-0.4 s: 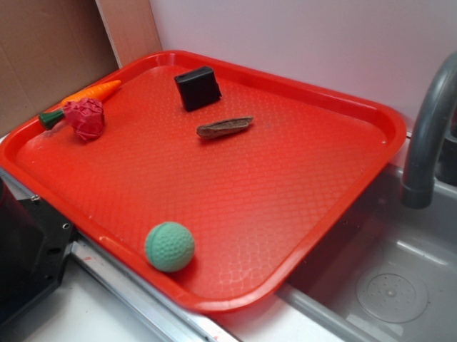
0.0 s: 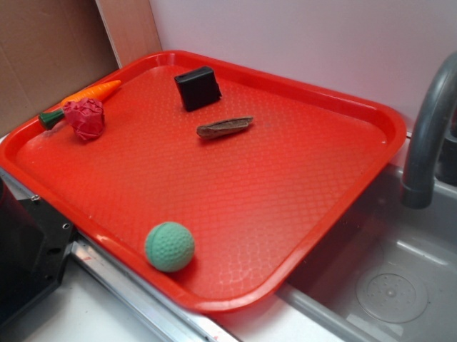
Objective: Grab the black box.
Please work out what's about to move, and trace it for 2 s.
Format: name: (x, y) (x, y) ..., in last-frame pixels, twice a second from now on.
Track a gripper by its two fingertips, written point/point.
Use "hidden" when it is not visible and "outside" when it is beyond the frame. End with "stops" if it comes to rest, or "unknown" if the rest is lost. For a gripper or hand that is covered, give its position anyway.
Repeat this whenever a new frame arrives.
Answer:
black box: (198, 88) (197, 89) (191, 90) (186, 91) (181, 92)
robot's right gripper: outside outside/(117, 17) (165, 48)/(194, 65) (211, 84)/(238, 99) (204, 84)/(221, 94)

